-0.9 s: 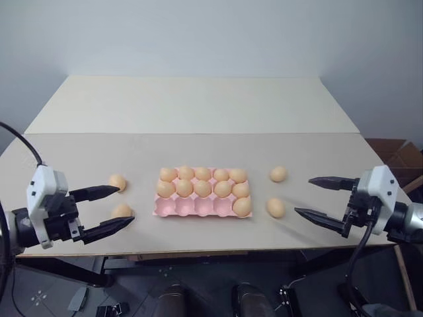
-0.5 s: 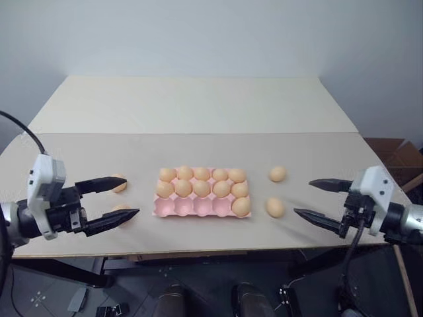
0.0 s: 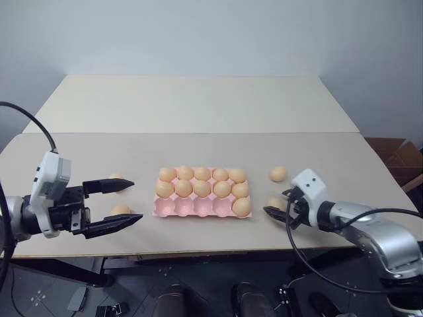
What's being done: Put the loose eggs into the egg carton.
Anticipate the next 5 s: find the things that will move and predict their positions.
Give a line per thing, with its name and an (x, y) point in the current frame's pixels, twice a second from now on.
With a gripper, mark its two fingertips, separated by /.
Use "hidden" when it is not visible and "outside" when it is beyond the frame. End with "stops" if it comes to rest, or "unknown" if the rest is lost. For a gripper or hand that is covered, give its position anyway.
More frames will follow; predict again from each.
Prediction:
light brown egg: (276, 207) (272, 189) (234, 197) (222, 205) stops
light brown egg: (278, 174) (275, 173) (275, 173) (277, 174) (277, 174) (278, 173) (267, 174) (215, 186) (199, 206) stops
left gripper: (134, 183)/(143, 215) (135, 187)/(144, 219) (134, 187)/(144, 218) (126, 187)/(136, 217) (116, 187)/(126, 217) (116, 185)/(126, 215) (115, 184)/(125, 215) (115, 186)/(125, 216) (112, 188)/(124, 217) (95, 203)/(111, 226) (79, 219)/(98, 235)
right gripper: (282, 193)/(263, 208) (278, 182)/(261, 193) (239, 191)/(224, 204) (259, 174)/(243, 195) (284, 170)/(267, 190) (281, 167)/(264, 181) (267, 166)/(252, 177) (217, 176)/(201, 193) (211, 194)/(193, 208) (246, 186)/(232, 207) (281, 178)/(271, 206)

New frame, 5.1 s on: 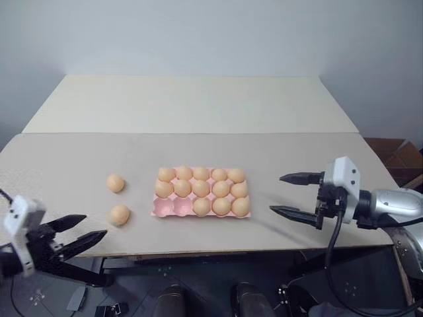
light brown egg: (119, 215) (117, 212) (159, 198) (182, 205) (180, 205) (184, 204) (183, 205) (182, 205) (180, 204) stops
light brown egg: (116, 183) (115, 183) (113, 184) (114, 183) (113, 184) (118, 182) (116, 183) (120, 186) (135, 192) (149, 198) (157, 200)
left gripper: (87, 216)/(107, 230) (111, 210)/(123, 218) (158, 196)/(167, 205) (178, 191)/(194, 210) (110, 186)/(130, 208) (85, 193)/(109, 211) (104, 180)/(126, 187) (113, 173)/(132, 180) (115, 169)/(133, 184) (116, 166)/(133, 187) (109, 164)/(126, 191)
right gripper: (279, 178)/(269, 207) (278, 176)/(267, 206) (279, 174)/(266, 203) (286, 173)/(270, 201) (286, 172)/(271, 200) (286, 174)/(272, 199) (285, 170)/(271, 197) (285, 168)/(270, 195) (287, 168)/(271, 195) stops

